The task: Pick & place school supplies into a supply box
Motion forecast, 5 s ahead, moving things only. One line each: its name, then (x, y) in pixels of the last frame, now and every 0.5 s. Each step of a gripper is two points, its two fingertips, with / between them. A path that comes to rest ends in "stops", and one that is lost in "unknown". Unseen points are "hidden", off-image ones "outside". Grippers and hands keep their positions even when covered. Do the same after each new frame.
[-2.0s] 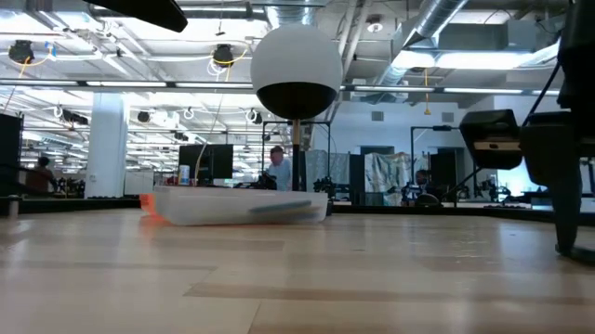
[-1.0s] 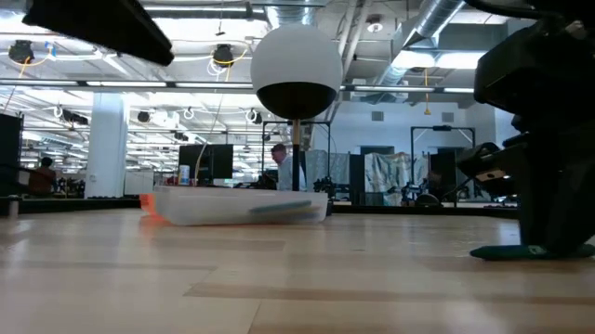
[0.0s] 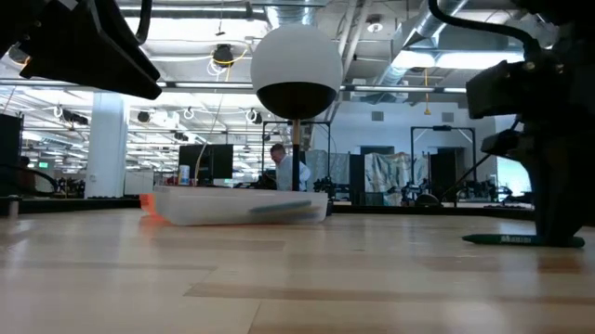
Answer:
green marker: (523, 240) (518, 240) (512, 239) (506, 239) (499, 238) (494, 238) (495, 238) (495, 238) (455, 229) (362, 176) (289, 129)
robot's left gripper: (155, 78)/(155, 93) (155, 78)/(155, 93) (154, 79)/(154, 93) (154, 79)/(154, 93) (154, 79)/(154, 93) (152, 82)/(151, 96) (151, 83)/(150, 97) (151, 83)/(150, 98) (150, 83)/(149, 98) (149, 82)/(148, 98) (146, 85)/(144, 101)
robot's right gripper: (560, 246)/(558, 246) (547, 234)/(534, 232) (527, 229)/(511, 226) (529, 237)/(514, 234) (519, 235)/(504, 231) (517, 261)/(503, 255) (517, 253)/(514, 252) (515, 253)/(513, 252) (493, 246)/(492, 245) (377, 184)/(376, 183) (297, 135)/(297, 135)

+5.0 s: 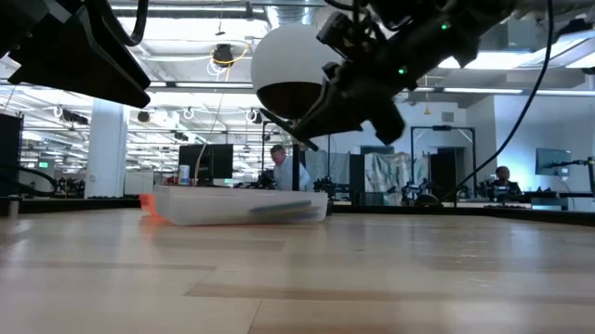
green marker: (289, 129) (263, 155) (259, 187) (256, 206) (256, 208) (255, 208) (254, 209) (253, 211) (254, 215) (262, 220) (267, 226)
clear supply box with orange lid: (234, 205) (234, 205) (234, 205) (234, 205) (234, 205) (234, 205) (234, 205) (234, 205) (240, 207) (264, 211) (279, 215)
robot's left gripper: (146, 85)/(144, 101) (147, 83)/(145, 100) (143, 86)/(141, 103) (146, 85)/(144, 101) (132, 80)/(134, 95) (120, 92)/(120, 108) (118, 93)/(118, 109) (117, 93)/(117, 109) stops
robot's right gripper: (297, 135)/(297, 135) (270, 159)/(270, 158) (264, 181)/(263, 179) (268, 173)/(269, 167) (257, 172)/(262, 170) (212, 179)/(219, 178) (220, 195)/(226, 193) (223, 202)/(228, 200) (231, 213)/(234, 209) (270, 229)/(266, 222) (304, 234)/(295, 225)

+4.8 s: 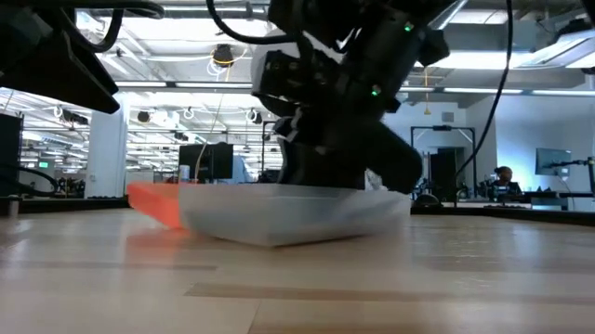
clear supply box with orange lid: (271, 213) (290, 218) stops
robot's left gripper: (114, 91)/(113, 107) (114, 90)/(114, 106) (115, 90)/(115, 106) (118, 89)/(118, 106) (132, 83)/(132, 100) (159, 92)/(164, 107) (166, 55)/(171, 68) (148, 77)/(152, 87) (166, 52)/(172, 63) (245, 85)/(242, 99) (260, 100)/(246, 107)
robot's right gripper: (284, 232)/(278, 224) (319, 234)/(305, 224) (309, 200)/(297, 192) (358, 184)/(345, 177) (442, 136)/(435, 132) (464, 150)/(455, 150) (479, 163)/(466, 163) (463, 160)/(450, 160) (457, 148)/(445, 149) (458, 148)/(446, 149) (468, 151)/(453, 152)

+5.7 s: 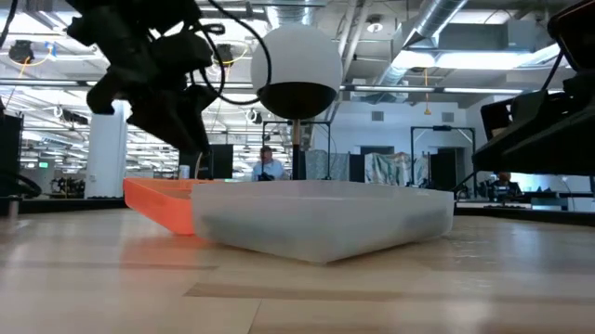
green marker: (270, 232) (270, 232) (270, 232) (275, 231) (281, 230) (284, 230) (284, 230) (292, 231) (315, 233) (324, 234) (328, 235)
clear supply box with orange lid: (291, 219) (291, 219) (291, 219) (280, 218) (269, 217) (264, 216) (264, 216) (264, 215) (254, 213) (246, 197) (256, 176)
robot's left gripper: (212, 148)/(200, 151) (199, 180)/(189, 184) (198, 186)/(188, 188) (192, 189)/(181, 190) (179, 197)/(166, 198) (160, 208)/(146, 210) (175, 219)/(162, 224) (192, 223)/(178, 226) (192, 215)/(173, 217) (178, 196)/(157, 199) (193, 163)/(172, 166)
robot's right gripper: (508, 163)/(481, 163) (486, 183)/(465, 183) (472, 222)/(456, 221) (455, 223)/(442, 222) (419, 219)/(412, 219) (421, 230)/(416, 230) (424, 233)/(418, 232) (424, 235)/(419, 233) (417, 232)/(413, 231) (408, 226)/(405, 224) (400, 218)/(397, 217)

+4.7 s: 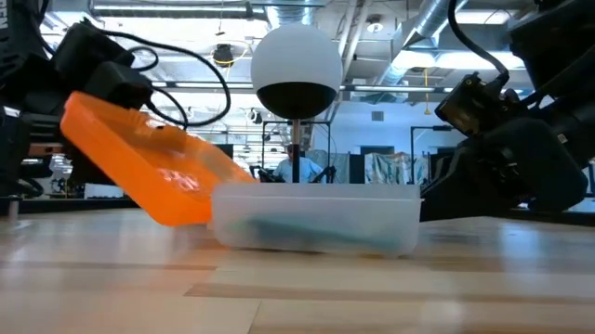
green marker: (324, 235) (331, 235) (331, 232) (341, 233) (352, 235) (352, 233) (350, 233) (347, 233) (346, 234) (347, 234) (364, 234)
clear supply box with orange lid: (244, 188) (268, 168) (315, 189) (332, 196) (339, 198) (340, 198) (339, 198) (336, 198) (335, 199) (336, 199) (347, 199)
robot's left gripper: (182, 183)/(161, 186) (203, 148)/(181, 151) (243, 161)/(222, 166) (261, 169)/(239, 175) (265, 174)/(247, 181) (272, 171)/(254, 177) (274, 170)/(257, 176) (273, 171)/(256, 176) (270, 170)/(251, 175) stops
robot's right gripper: (402, 218)/(399, 217) (400, 218)/(397, 217) (384, 213)/(384, 213) (383, 216)/(383, 215) (395, 224)/(393, 222) (413, 227)/(408, 225) (423, 221)/(416, 219) (424, 217)/(413, 215) (414, 234)/(407, 231) (392, 224)/(391, 221) (388, 223)/(388, 220)

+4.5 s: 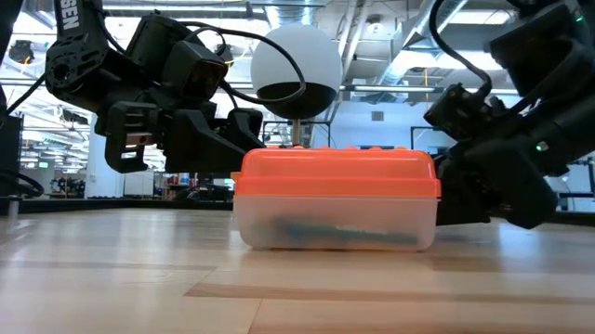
green marker: (347, 234) (364, 234) (381, 234) (394, 235) (388, 234) (364, 233) (367, 233) (370, 233) (364, 224) (355, 212) (358, 204)
clear supply box with orange lid: (336, 199) (347, 199) (359, 199) (368, 199) (366, 199) (357, 199) (358, 199) (360, 199) (352, 192) (340, 183) (344, 176)
robot's left gripper: (269, 170)/(250, 175) (271, 168)/(252, 172) (292, 178)/(274, 183) (299, 182)/(282, 187) (300, 183)/(286, 187) (305, 180)/(293, 183) (304, 180)/(293, 183) (305, 180)/(293, 184) (304, 181)/(292, 185) (281, 178)/(267, 181) (279, 176)/(266, 180)
robot's right gripper: (392, 224)/(391, 221) (388, 223)/(388, 220) (393, 227)/(392, 224) (402, 232)/(400, 228) (412, 233)/(409, 229) (413, 233)/(409, 229) (405, 231)/(404, 227) (404, 229)/(403, 225) (408, 230)/(406, 226) stops

